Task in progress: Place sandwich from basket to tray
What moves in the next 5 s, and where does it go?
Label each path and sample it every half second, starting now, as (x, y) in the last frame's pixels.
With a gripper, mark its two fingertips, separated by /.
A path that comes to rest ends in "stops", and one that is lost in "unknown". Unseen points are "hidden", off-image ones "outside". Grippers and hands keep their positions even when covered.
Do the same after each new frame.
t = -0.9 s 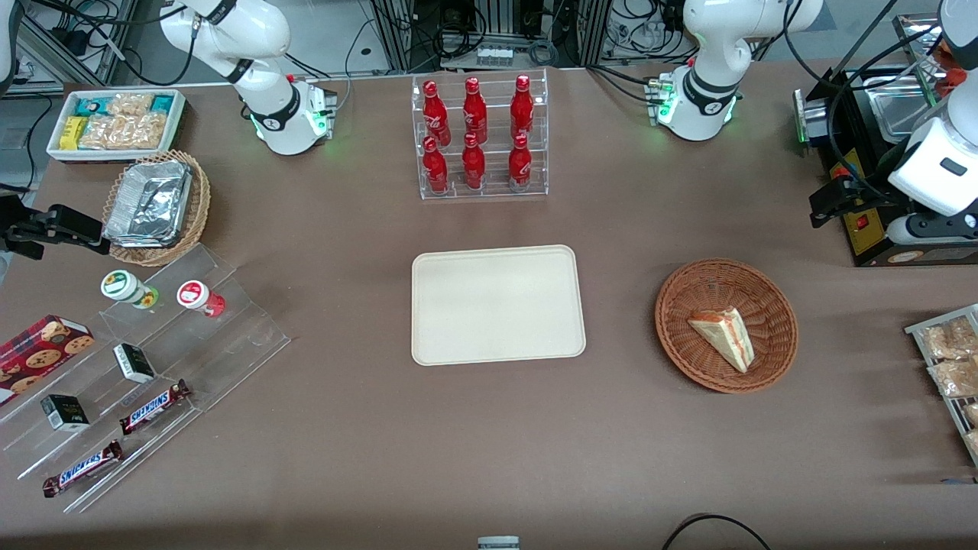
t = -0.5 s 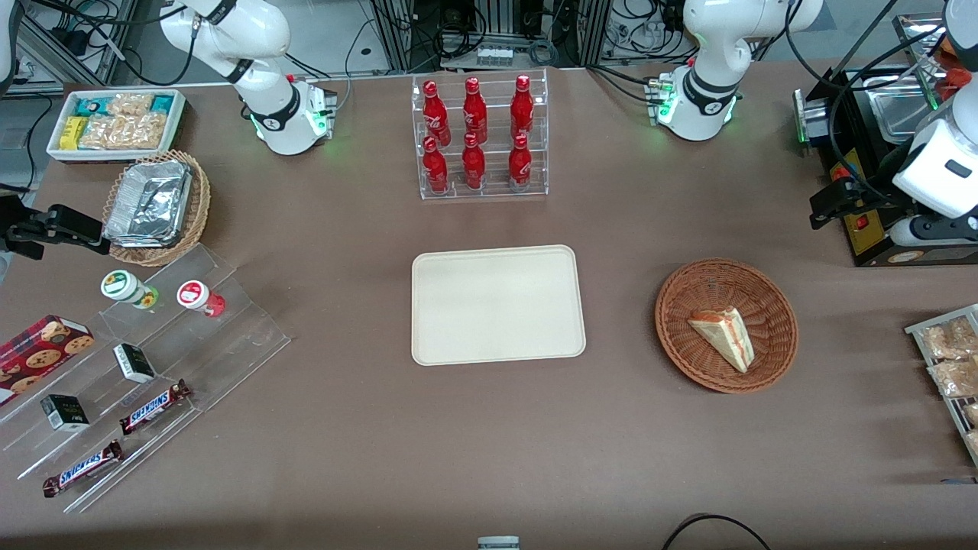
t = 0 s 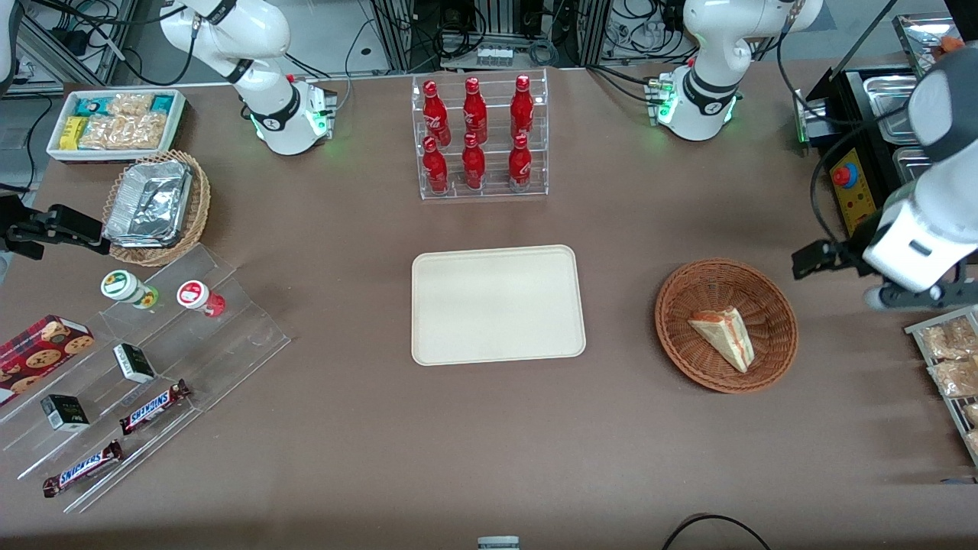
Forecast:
triangular sandwich: (726, 336) (726, 336) (726, 336) (726, 336) (726, 336) (726, 336) (722, 335) (676, 326) (580, 313) (508, 300) (500, 297)
gripper: (797, 275)/(855, 271) (774, 310)/(823, 297) (743, 324)/(781, 303) (726, 329)/(759, 307) (709, 331)/(741, 310) (715, 331)/(734, 318) (723, 326)/(732, 321) (679, 312)/(687, 310) (572, 291)/(580, 290) (500, 280)/(508, 279) (492, 279)/(500, 279)

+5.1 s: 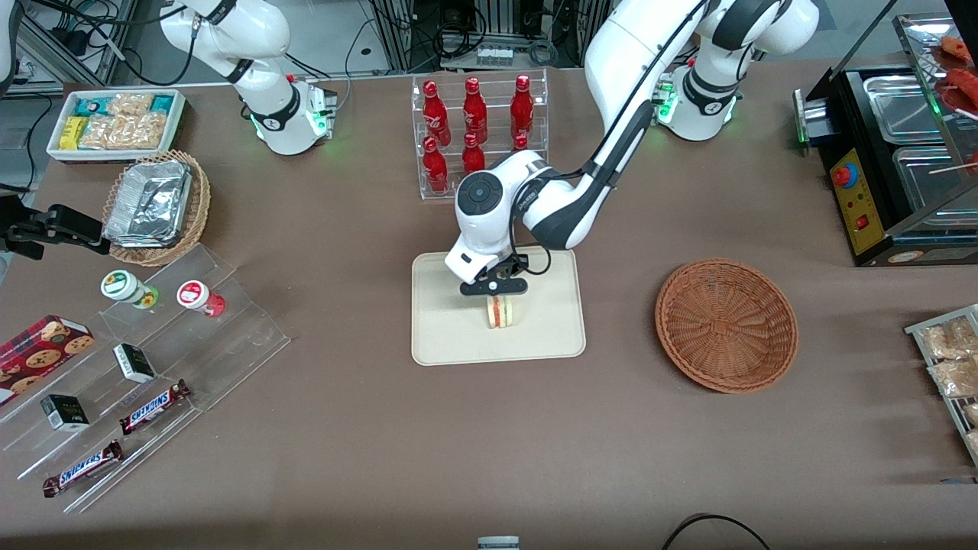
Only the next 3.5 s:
gripper: (495, 279)/(502, 279) (494, 281)/(502, 280) (481, 281)/(516, 278) (537, 290)/(584, 275) (646, 276)/(699, 258) (744, 247)/(803, 232) (808, 209)/(870, 202) (801, 203)/(864, 200)

